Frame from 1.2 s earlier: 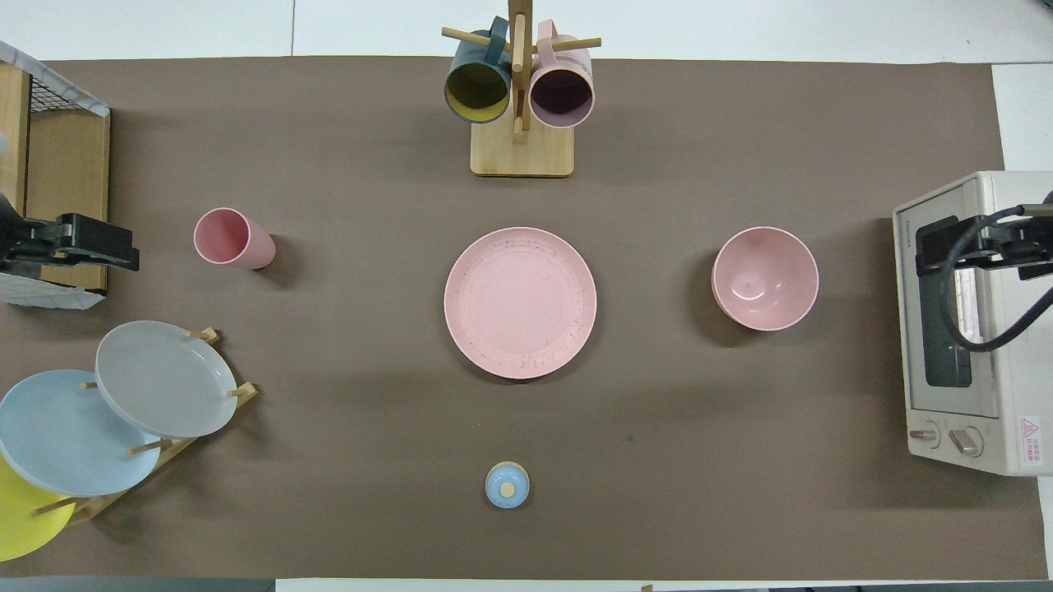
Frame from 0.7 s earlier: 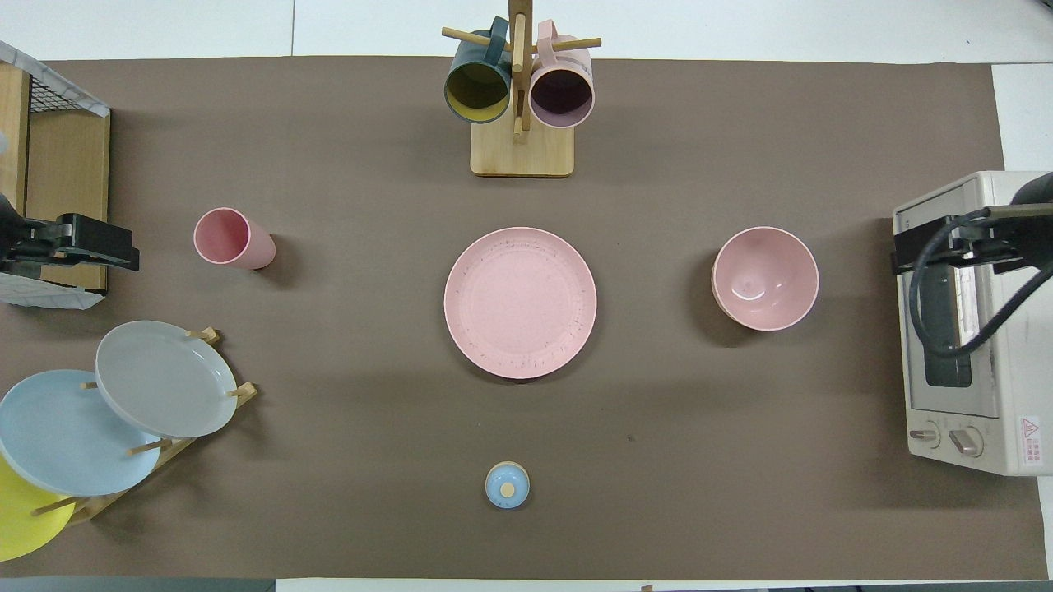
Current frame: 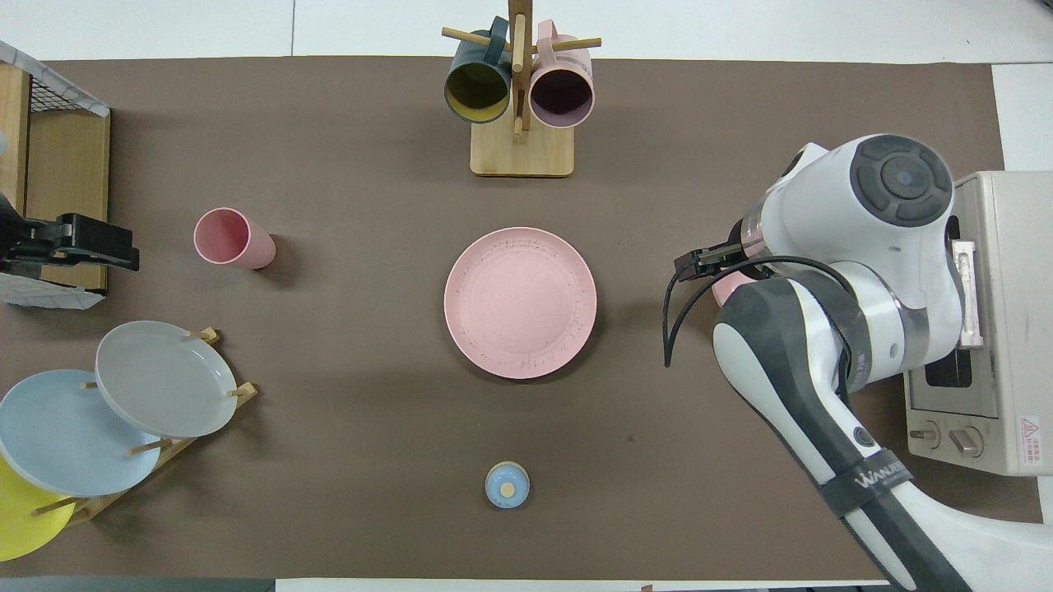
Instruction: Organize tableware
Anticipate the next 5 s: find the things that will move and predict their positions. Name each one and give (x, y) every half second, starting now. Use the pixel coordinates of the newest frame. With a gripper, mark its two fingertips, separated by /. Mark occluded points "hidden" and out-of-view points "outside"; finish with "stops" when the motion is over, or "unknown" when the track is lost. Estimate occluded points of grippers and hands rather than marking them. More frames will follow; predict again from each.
pink bowl: (765, 278) (765, 278) (765, 278) (763, 276) (576, 283) (553, 289) (526, 297) stops
pink cup: (234, 238) (234, 238) (234, 238) (234, 238) (234, 238) (234, 238) (234, 238) (234, 238) (236, 238) (262, 236) (328, 233)
robot's left gripper: (127, 258)/(34, 266) (127, 258)/(34, 266) (127, 258)/(34, 266) (122, 258)/(29, 267) (123, 252)/(31, 262) (241, 226)/(172, 234) (273, 220)/(209, 227) (289, 224)/(229, 229) (274, 239)/(252, 240) (250, 227)/(247, 227) (367, 219)/(364, 220)
robot's right gripper: (753, 255)/(689, 269) (729, 287)/(684, 298) (725, 292)/(700, 301) (706, 295)/(704, 296) (589, 286)/(586, 286) (460, 302)/(457, 302) (477, 296)/(474, 296) (471, 300)/(468, 300) (511, 264)/(463, 261) (724, 228)/(644, 235) (894, 258)/(804, 258)

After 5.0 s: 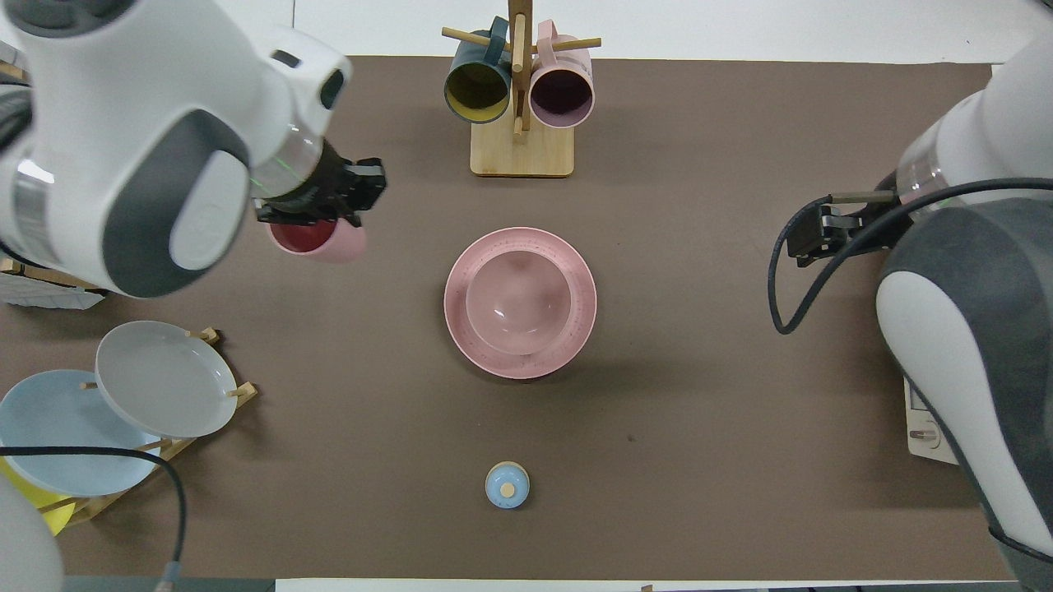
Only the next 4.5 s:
pink cup: (316, 230) (416, 250) hidden hidden (508, 303) (510, 306) (514, 303) stops
robot's left gripper: (346, 214)/(342, 215) (522, 274)/(518, 274) (537, 288)/(534, 289) (539, 295)/(536, 296) (543, 270)/(493, 287) (335, 201)/(258, 230) (126, 235)/(36, 251) (152, 270)/(65, 283) (154, 269)/(64, 280) (140, 256)/(47, 268)
robot's right gripper: (888, 256)/(797, 256) (919, 283)/(832, 278) (922, 287)/(835, 282) (957, 287)/(869, 283) (973, 294)/(884, 288) (975, 289)/(886, 284) (1000, 270)/(911, 264) stops

